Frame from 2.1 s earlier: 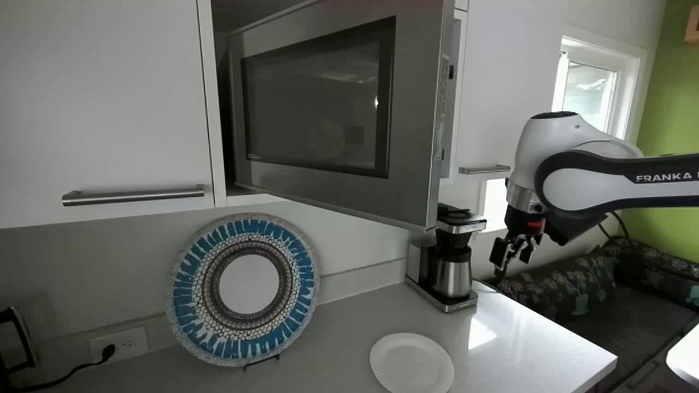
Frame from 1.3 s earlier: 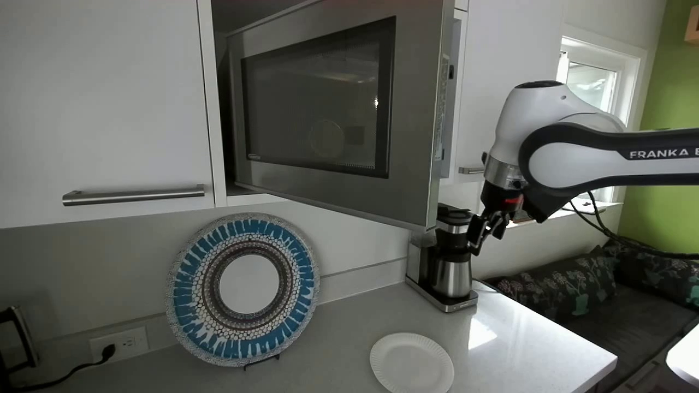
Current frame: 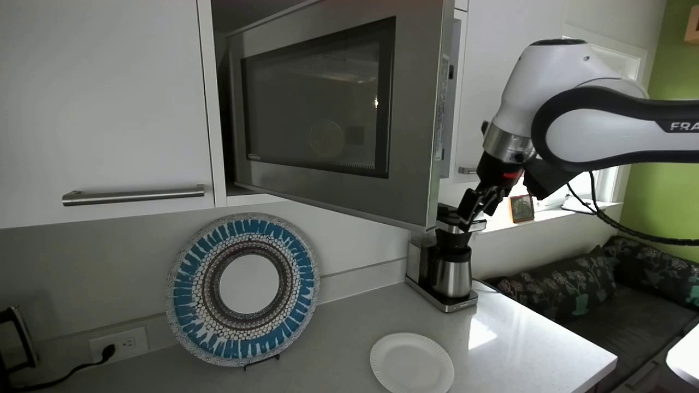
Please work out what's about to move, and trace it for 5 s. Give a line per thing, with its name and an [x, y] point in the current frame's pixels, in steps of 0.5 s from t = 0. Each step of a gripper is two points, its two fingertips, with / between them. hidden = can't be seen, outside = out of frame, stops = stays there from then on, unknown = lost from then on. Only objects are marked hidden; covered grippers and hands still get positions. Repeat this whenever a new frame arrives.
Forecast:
gripper: [487, 214]/[464, 229] [469, 177]/[442, 190] [429, 146]/[401, 157] [424, 142]/[397, 154] [415, 139]/[388, 151] [394, 129]/[367, 138] [380, 130]/[352, 138] [362, 130]/[333, 138] [351, 131]/[323, 139] [344, 133]/[315, 141] [340, 135]/[313, 144]

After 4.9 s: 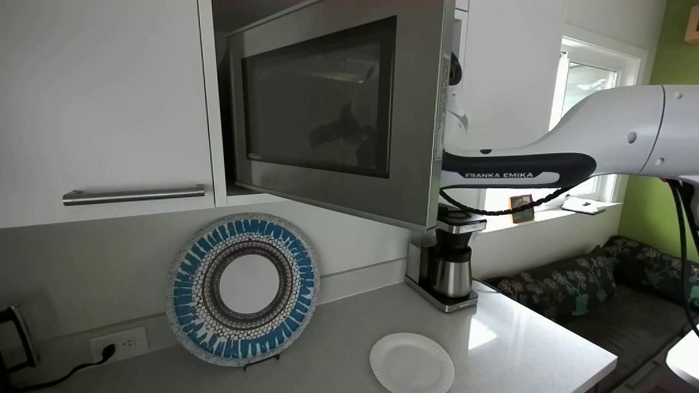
gripper: [341, 135]/[313, 144] [331, 139]/[317, 144] [323, 132]/[322, 132] [322, 117]/[321, 117] [325, 116]/[324, 116] [328, 118]/[326, 118] [330, 114]/[329, 114] [332, 120]/[331, 119] [328, 127]/[327, 126] [326, 127]/[325, 126] [324, 122]/[323, 121]

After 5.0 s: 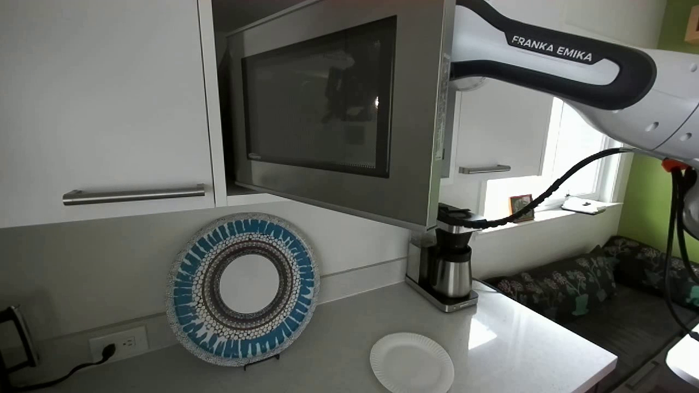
round yellowish object: [327, 139] [327, 139] [327, 139] [327, 139] [326, 130] [329, 125] [337, 126] [329, 123] [327, 123] [313, 135] [307, 139]
gripper: [324, 122]/[323, 121] [324, 131]/[323, 130] [328, 142]/[323, 132] [328, 142]/[324, 132] [327, 133]/[326, 132] [337, 135]/[335, 132] [346, 143]/[332, 125] [340, 130]/[335, 123] [343, 134]/[331, 120] [329, 124]/[326, 120] [325, 123]/[324, 120]

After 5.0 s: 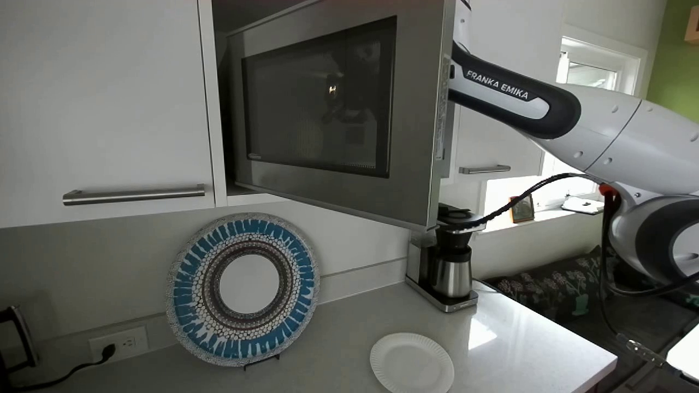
gripper: [325, 123]/[324, 120] [336, 135]/[319, 118] [340, 118]/[311, 90] [346, 111]/[316, 86] [347, 113]/[317, 90] [348, 129]/[318, 115] [347, 131]/[318, 122] [341, 140]/[317, 137] [329, 145]/[322, 144] [326, 134]/[325, 133] [321, 121]/[319, 120]

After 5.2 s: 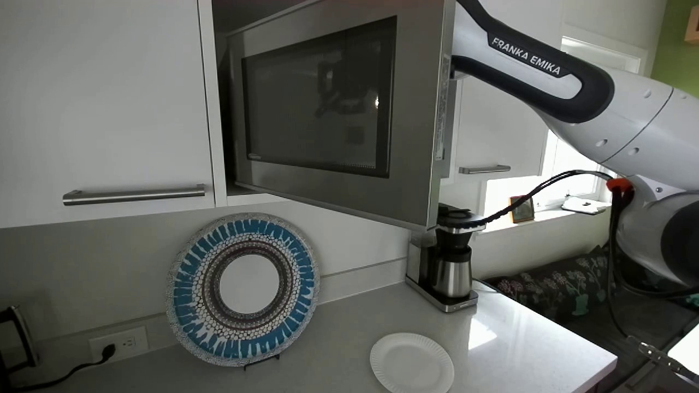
round yellowish object: [307, 139] [307, 139] [307, 139] [307, 139] [307, 139] [307, 139] [307, 139] [312, 128] [320, 117] [327, 113] [330, 112]

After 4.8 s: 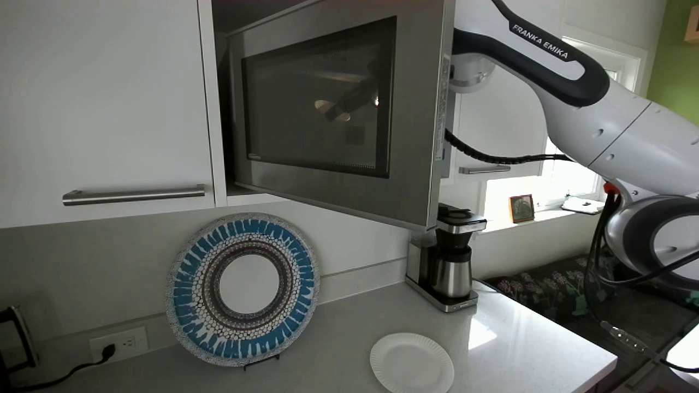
round yellowish object: [330, 112] [330, 112] [331, 112] [331, 112] [335, 113] [347, 121] [349, 123] [343, 119] [346, 118] stops
gripper: [328, 119]/[328, 118] [331, 118]/[331, 117] [330, 118]/[330, 117] [331, 116]/[331, 116] [333, 122]/[333, 122] [336, 129]/[336, 125] [340, 131]/[339, 126] [341, 128]/[341, 128] [347, 130]/[347, 129] [355, 132]/[355, 131] [359, 130]/[359, 129]

